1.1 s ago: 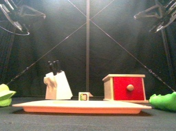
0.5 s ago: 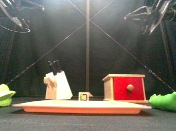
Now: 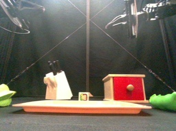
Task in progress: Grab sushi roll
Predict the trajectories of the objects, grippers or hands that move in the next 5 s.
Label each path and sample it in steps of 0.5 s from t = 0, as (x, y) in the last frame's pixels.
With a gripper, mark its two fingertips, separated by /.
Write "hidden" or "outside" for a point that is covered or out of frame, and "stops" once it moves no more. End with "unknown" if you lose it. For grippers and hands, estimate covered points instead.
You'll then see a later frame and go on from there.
robot's left gripper: (42, 8)/(41, 8) (43, 12)/(43, 12) (44, 14)/(43, 14) (44, 14)/(44, 14) (44, 15)/(44, 15) stops
robot's right gripper: (110, 24)/(110, 25) (102, 39)/(102, 39) (104, 48)/(104, 48) (100, 54)/(100, 54) (98, 62)/(98, 62) (91, 67)/(91, 67) (86, 68)/(91, 69) (82, 77)/(95, 79) (80, 83)/(94, 85) (76, 83)/(91, 86) (77, 90)/(92, 92)

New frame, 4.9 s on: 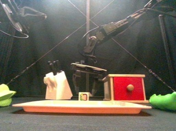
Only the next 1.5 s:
sushi roll: (84, 97) (85, 97) (87, 97) (85, 95)
robot's right gripper: (77, 89)/(91, 91) (77, 92)/(92, 94) (78, 94)/(91, 95) (77, 92)/(89, 94)

